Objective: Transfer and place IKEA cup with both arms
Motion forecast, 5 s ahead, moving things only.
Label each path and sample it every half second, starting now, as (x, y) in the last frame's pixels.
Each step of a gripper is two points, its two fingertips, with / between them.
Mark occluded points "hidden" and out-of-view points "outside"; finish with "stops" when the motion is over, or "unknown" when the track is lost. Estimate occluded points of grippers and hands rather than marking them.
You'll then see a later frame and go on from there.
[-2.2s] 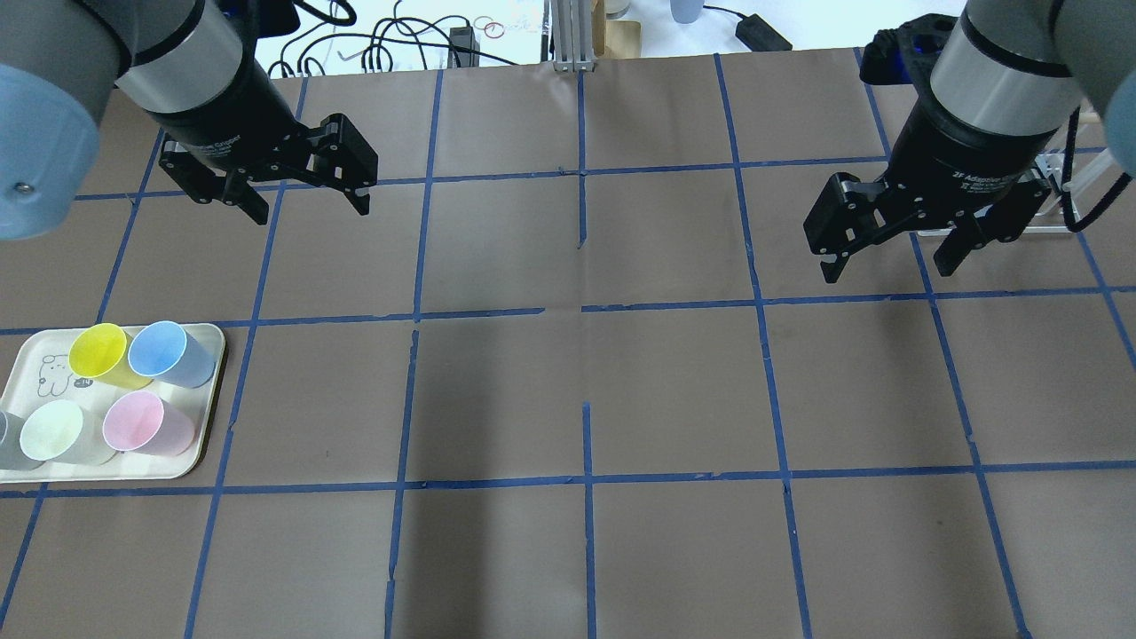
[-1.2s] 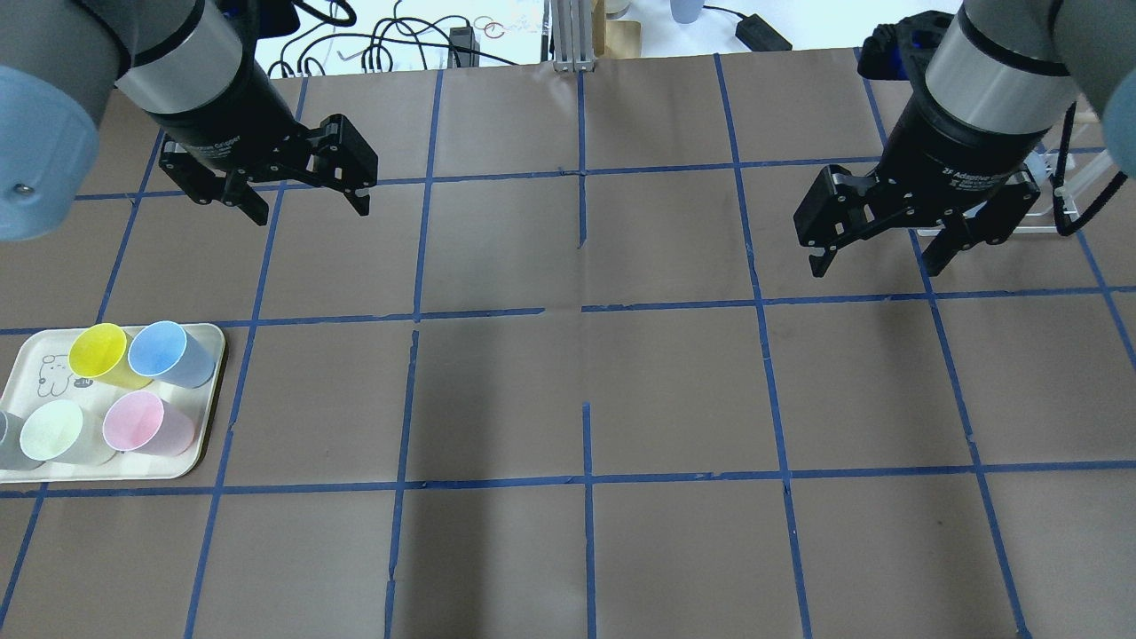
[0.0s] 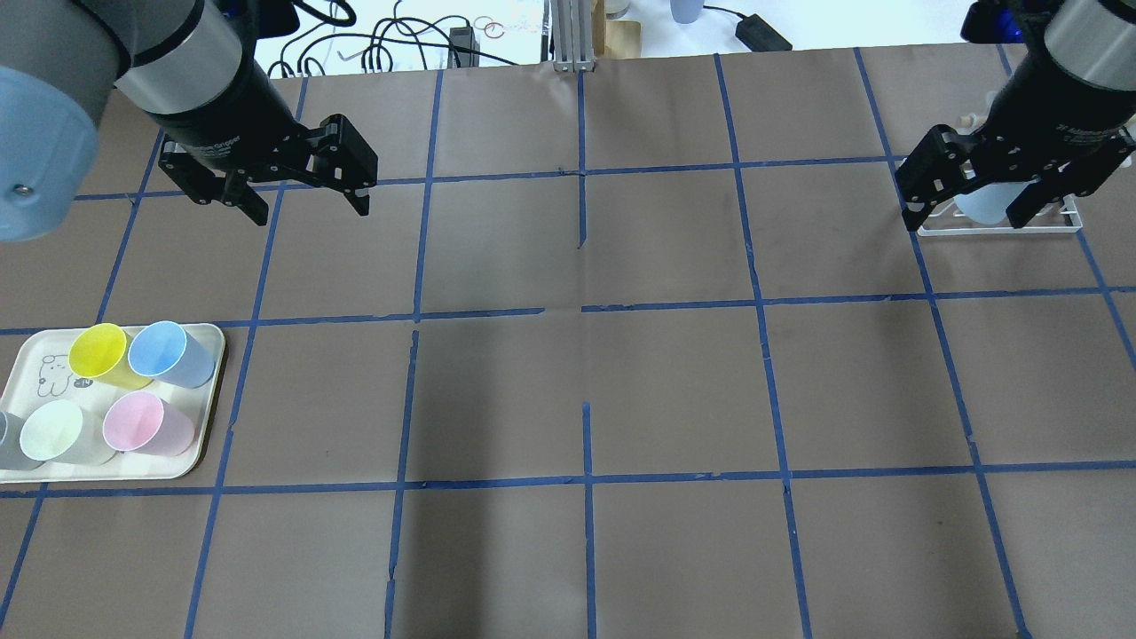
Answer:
robot's right gripper: (911, 224)/(1008, 221) (992, 189)/(1077, 175) (1024, 176)/(1096, 150) (1013, 175)/(1073, 140) (1000, 175)/(1058, 141) (990, 185)/(1045, 153) (985, 191)/(1040, 159) (985, 194)/(1039, 163) (983, 200)/(1034, 170) (988, 196)/(1029, 172) (998, 183)/(1040, 159)

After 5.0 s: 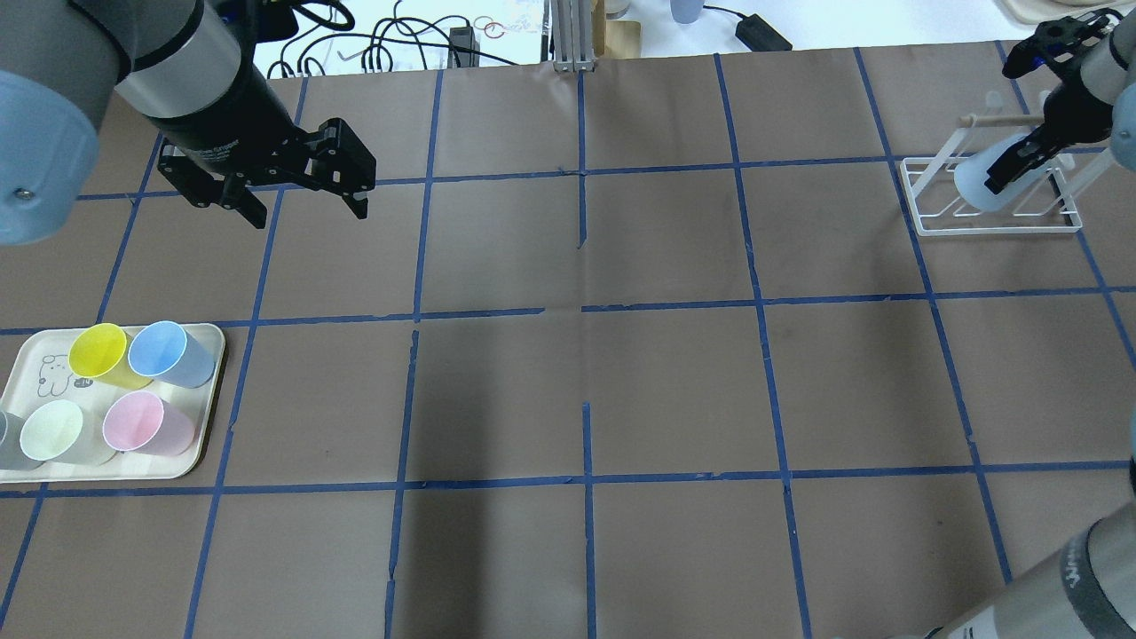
light blue cup: (998, 176) (1017, 168) (1039, 152) (1003, 145) (842, 149) (664, 147) (573, 125) (544, 120) (538, 124) (526, 130) (514, 135)
robot's left gripper: (267, 220)/(360, 211) (268, 221)/(360, 211) (252, 220)/(344, 208) (174, 229)/(263, 216) (159, 254)/(220, 236) (256, 274)/(287, 251) (344, 261)/(354, 225) (405, 202)/(403, 155) (419, 137)/(412, 80) (460, 130)/(458, 69) (475, 128)/(475, 80)
robot's right gripper: (997, 184)/(1039, 160) (1018, 177)/(1062, 151) (1045, 163)/(1093, 134) (1014, 155)/(1061, 125) (832, 160)/(874, 143) (648, 153)/(690, 157) (560, 112)/(592, 148) (543, 105)/(560, 158) (543, 110)/(556, 165) (518, 122)/(533, 179) (510, 126)/(526, 183)

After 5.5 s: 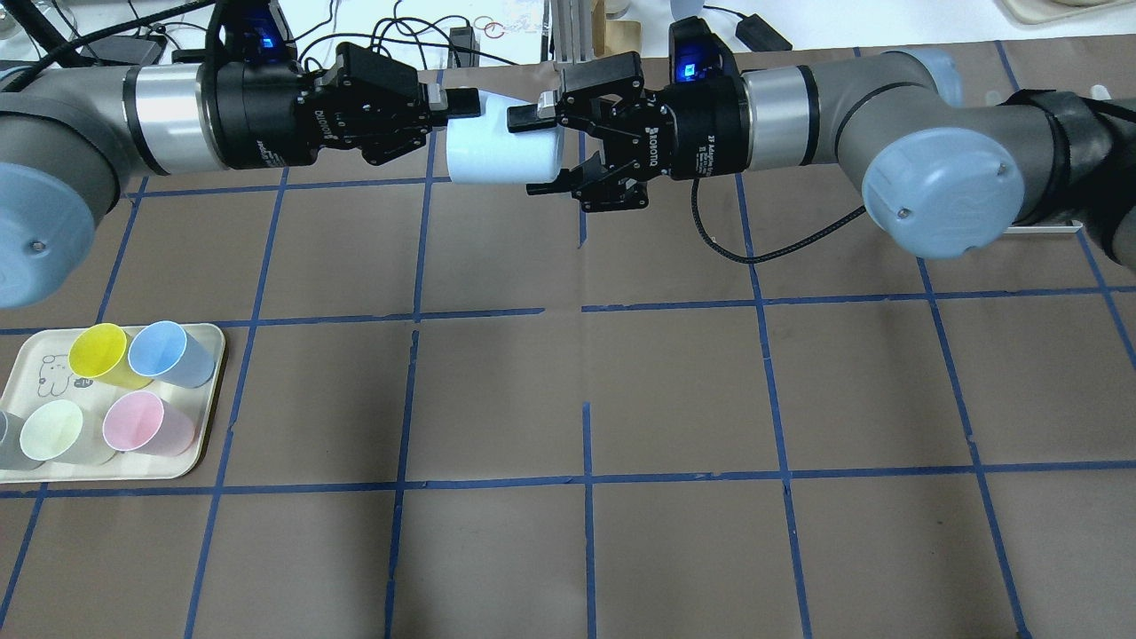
light blue cup: (502, 140) (468, 139) (433, 138) (399, 137) (248, 176) (131, 228) (21, 279) (25, 325) (36, 347) (41, 354) (43, 356)
robot's left gripper: (483, 109)/(483, 101) (478, 100)/(478, 98) (467, 87)/(467, 85) (395, 109)/(396, 108) (259, 153)/(262, 153) (115, 207)/(118, 208) (17, 272)/(19, 273) (23, 322)/(25, 323) (41, 339)/(44, 339) (17, 330)/(52, 341) outside/(32, 303)
robot's right gripper: (509, 125)/(526, 182) (516, 110)/(535, 187) (564, 77)/(579, 160) (641, 96)/(664, 169) (696, 166)/(753, 221) (789, 240)/(878, 268) (846, 267)/(951, 284) (811, 281)/(915, 290) stops

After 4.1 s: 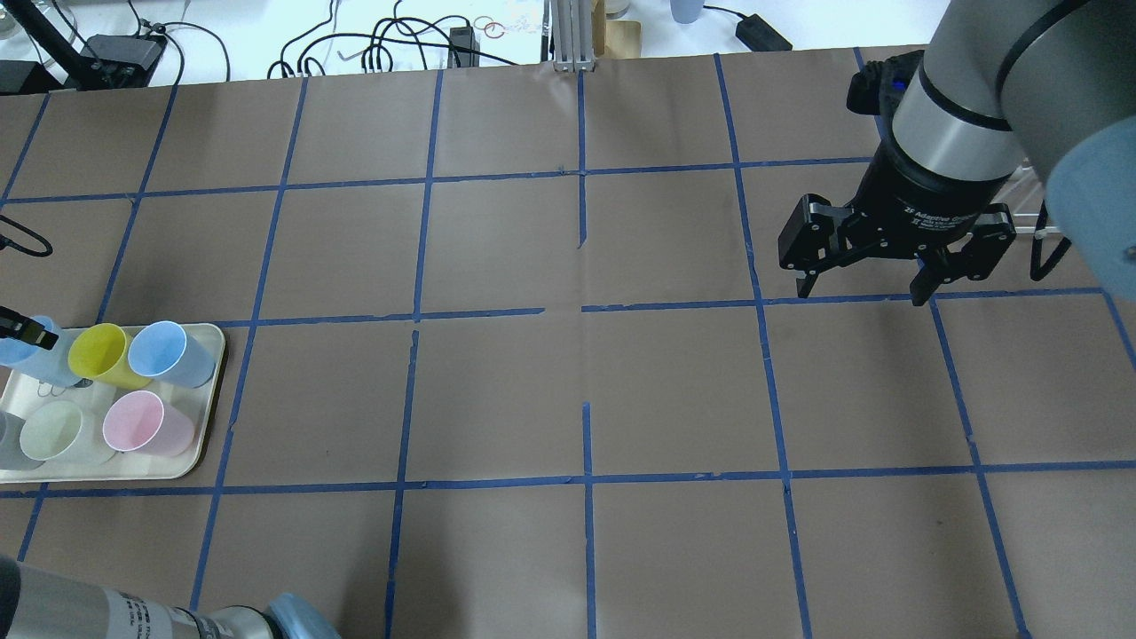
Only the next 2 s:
robot's left gripper: (41, 339)/(47, 342) (3, 321)/(46, 335) outside/(38, 289) (54, 249)/(125, 247) (194, 232)/(278, 226)

